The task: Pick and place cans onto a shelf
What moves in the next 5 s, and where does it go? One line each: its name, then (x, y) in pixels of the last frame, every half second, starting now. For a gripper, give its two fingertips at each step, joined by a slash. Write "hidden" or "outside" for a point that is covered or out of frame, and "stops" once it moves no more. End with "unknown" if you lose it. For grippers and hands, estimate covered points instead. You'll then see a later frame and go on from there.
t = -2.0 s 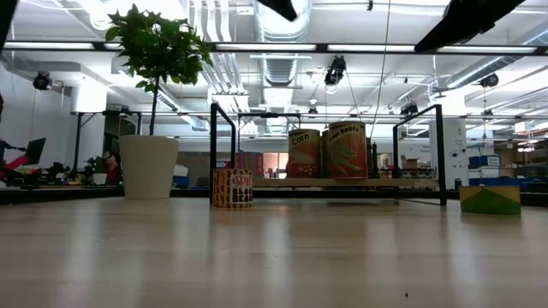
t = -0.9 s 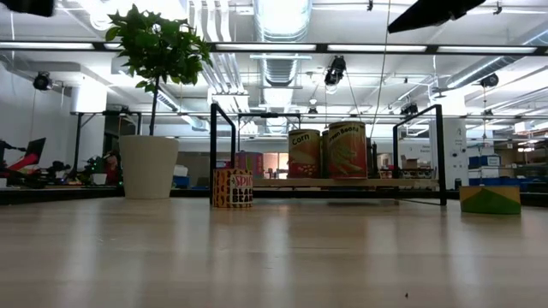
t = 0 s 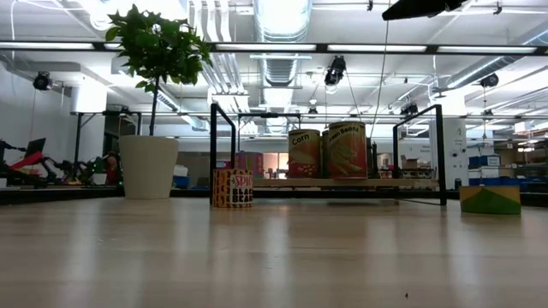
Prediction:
red and yellow corn can: hidden hidden hidden hidden hidden hidden hidden (76, 43) (195, 36) (253, 79) (286, 127)
robot's left gripper: outside outside outside outside outside outside outside outside (195, 10)/outside (269, 46)/(262, 27) (288, 109)/(286, 105)

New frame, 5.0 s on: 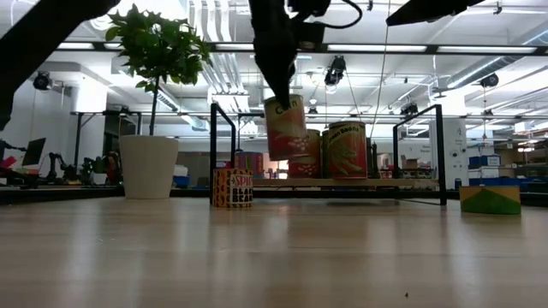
red and yellow corn can: (286, 127) (287, 147) (297, 146) (302, 149) stops
robot's left gripper: (288, 109)/(286, 105) (290, 128)/(287, 128) (298, 127)/(297, 128) (300, 122)/(299, 122) (310, 84)/(304, 79) (291, 64)/(289, 60) (259, 21)/(266, 24) (230, 15)/(238, 16) stops
robot's right gripper: (390, 20)/(390, 20) (390, 21)/(390, 21) (390, 22)/(390, 22) (392, 24)/(391, 24) (394, 28)/(394, 28) (393, 31)/(393, 31) (348, 49)/(348, 49) (298, 77)/(298, 77) (289, 111)/(289, 111) (297, 120)/(297, 120) (303, 124)/(303, 124)

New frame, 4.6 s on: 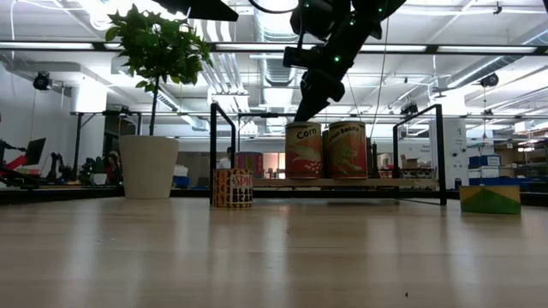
orange spicy black beans can: (233, 188) (233, 188) (233, 188) (233, 188) (233, 188) (233, 188) (233, 188) (234, 188) (238, 189) (238, 188) (243, 177)
robot's left gripper: (229, 16)/(236, 17) (229, 16)/(236, 18) (229, 16)/(236, 18) (229, 16)/(236, 17) (226, 26)/(235, 23) (218, 63)/(222, 54) (212, 151)/(221, 155) (213, 173)/(231, 182) (215, 189)/(240, 194) (218, 194)/(246, 198) (227, 197)/(249, 202)
robot's right gripper: (300, 122)/(300, 122) (303, 124)/(303, 124) (305, 114)/(305, 114) (310, 74)/(310, 74) (349, 28)/(349, 28) (364, 59)/(364, 59) (362, 33)/(362, 33) outside outside outside outside

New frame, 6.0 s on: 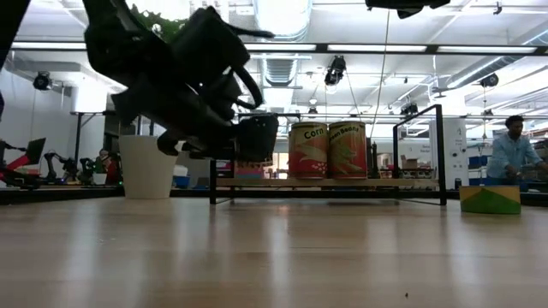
orange spicy black beans can: (254, 149) (251, 151) (251, 160) (251, 162) (251, 162) (251, 162) (251, 162) (251, 162) (248, 162) stops
robot's left gripper: (237, 157)/(261, 158) (234, 160)/(258, 160) (232, 161)/(260, 161) (244, 145)/(272, 145) (248, 96)/(256, 96) (252, 123)/(252, 123) (253, 142)/(253, 142) (257, 143)/(257, 143) (254, 152)/(254, 152) (259, 125)/(259, 125) (248, 156)/(248, 156)
robot's right gripper: outside outside outside (374, 2)/(374, 2) outside outside outside stops

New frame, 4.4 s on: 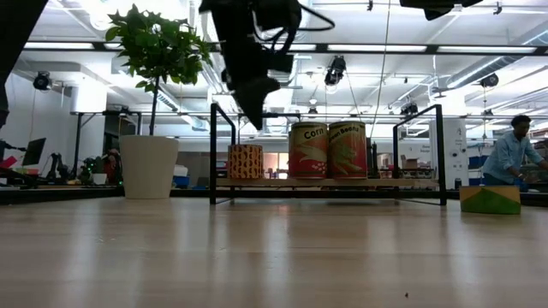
orange spicy black beans can: (245, 162) (245, 162) (245, 163) (245, 163) (245, 163) (248, 163) (256, 162) stops
robot's left gripper: (260, 131)/(260, 131) (250, 150)/(250, 150) (243, 153)/(243, 153) (256, 136)/(256, 136) (259, 137)/(259, 137) (258, 148)/(258, 148) (260, 133)/(260, 134) (260, 147)/(260, 147) (243, 144)/(243, 144) (258, 144)/(258, 144) (246, 148)/(246, 148)

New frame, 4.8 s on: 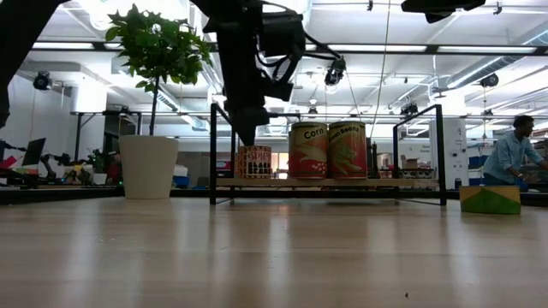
flat green and yellow tin: (490, 199) (490, 199) (490, 199) (490, 199) (490, 199) (490, 199) (490, 199) (490, 199) (490, 199) (490, 199) (472, 187)
robot's left gripper: (251, 150)/(251, 150) (254, 141)/(254, 141) (253, 151)/(253, 151) (247, 153)/(247, 153) (262, 103)/(262, 103) (265, 4)/(265, 4) outside outside stops
robot's right gripper: (406, 4)/(406, 4) (406, 4)/(406, 4) (406, 4)/(406, 4) (406, 4)/(406, 4) (406, 4)/(406, 4) (405, 6)/(405, 6) (439, 72)/(439, 72) (518, 125)/(518, 125) (497, 140)/(489, 142) (501, 183)/(488, 178) (497, 189)/(497, 188)

